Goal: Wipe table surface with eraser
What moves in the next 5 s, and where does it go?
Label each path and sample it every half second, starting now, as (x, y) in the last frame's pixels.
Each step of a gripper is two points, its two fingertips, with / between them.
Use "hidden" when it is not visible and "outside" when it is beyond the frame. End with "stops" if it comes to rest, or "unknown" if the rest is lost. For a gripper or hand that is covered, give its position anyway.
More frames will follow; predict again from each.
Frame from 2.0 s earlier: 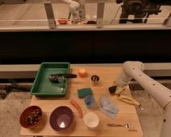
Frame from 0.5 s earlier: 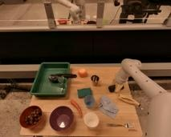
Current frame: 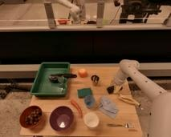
black eraser: (114, 89) (114, 91) (117, 89) (113, 85) (110, 84) (110, 87) (114, 89) (118, 86) (113, 83) (107, 84) (107, 86)
robot's right gripper: (112, 87)/(111, 86) (112, 89)/(111, 89) (115, 87)/(114, 86) (112, 83)/(111, 82) (107, 81)/(106, 80) (107, 85)/(107, 84) (112, 87)/(112, 87) (116, 84)/(116, 83) (111, 81)/(110, 80) (103, 82)/(102, 81) (108, 86)/(107, 85)

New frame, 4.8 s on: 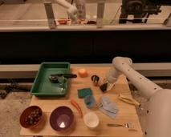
black eraser: (107, 86) (108, 86) (108, 86) (109, 86) (109, 85) stops
robot's right gripper: (105, 85)/(104, 84) (109, 87)/(108, 86) (109, 87)/(108, 86) (108, 87)/(108, 86) (108, 87)/(108, 86) (109, 86)/(108, 86) (109, 84)/(109, 83) (108, 84)/(108, 83) stops

